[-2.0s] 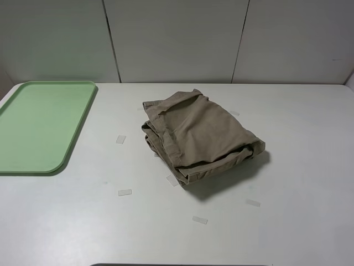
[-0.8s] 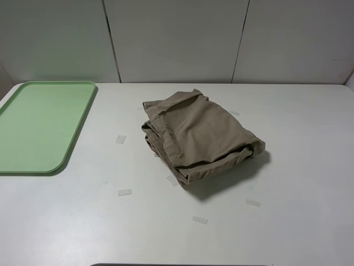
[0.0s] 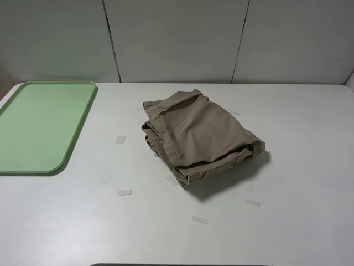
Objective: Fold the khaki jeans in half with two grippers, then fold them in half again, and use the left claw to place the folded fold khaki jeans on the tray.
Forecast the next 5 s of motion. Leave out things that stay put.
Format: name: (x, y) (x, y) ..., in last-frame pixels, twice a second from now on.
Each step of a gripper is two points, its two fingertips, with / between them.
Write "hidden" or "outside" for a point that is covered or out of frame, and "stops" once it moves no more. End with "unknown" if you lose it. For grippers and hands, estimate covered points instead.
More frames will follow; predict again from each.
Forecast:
folded khaki jeans: (199, 136) (199, 136) (199, 136) (199, 136) (199, 136) (200, 135) (210, 134) (214, 131) (190, 127) (147, 124) (102, 123)
left black gripper: outside (112, 123)/(100, 128) (145, 132)/(117, 141) (153, 133)/(126, 147) (163, 136)/(138, 149) (175, 136)/(151, 148) (179, 139)/(169, 145) (181, 135)/(177, 139) (155, 120)/(152, 124) (111, 112)/(108, 115) (65, 110)/(62, 112)

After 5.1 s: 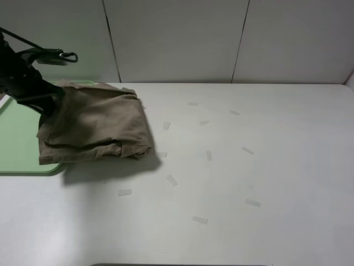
folded khaki jeans: (95, 122) (105, 118) (134, 117) (136, 116) (132, 110) (119, 99) (99, 93) (94, 79) (74, 91) (54, 102) (40, 105)
left black gripper: (58, 109)/(54, 112) (71, 102)/(68, 104) (105, 107)/(102, 110) (108, 106)/(105, 109) (105, 94)/(101, 97) (94, 71)/(90, 73) (80, 61)/(76, 64) (80, 45)/(76, 48) (49, 57)/(45, 59) (19, 68)/(15, 71) (2, 73)/(0, 75)

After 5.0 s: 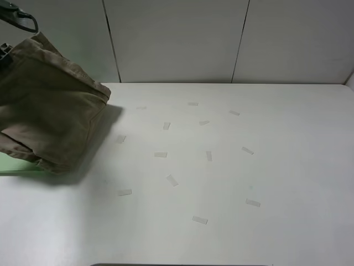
folded khaki jeans: (41, 105) (25, 104) (24, 103) (23, 104) (14, 106) (8, 106) (9, 112) (12, 120) (13, 123) stops

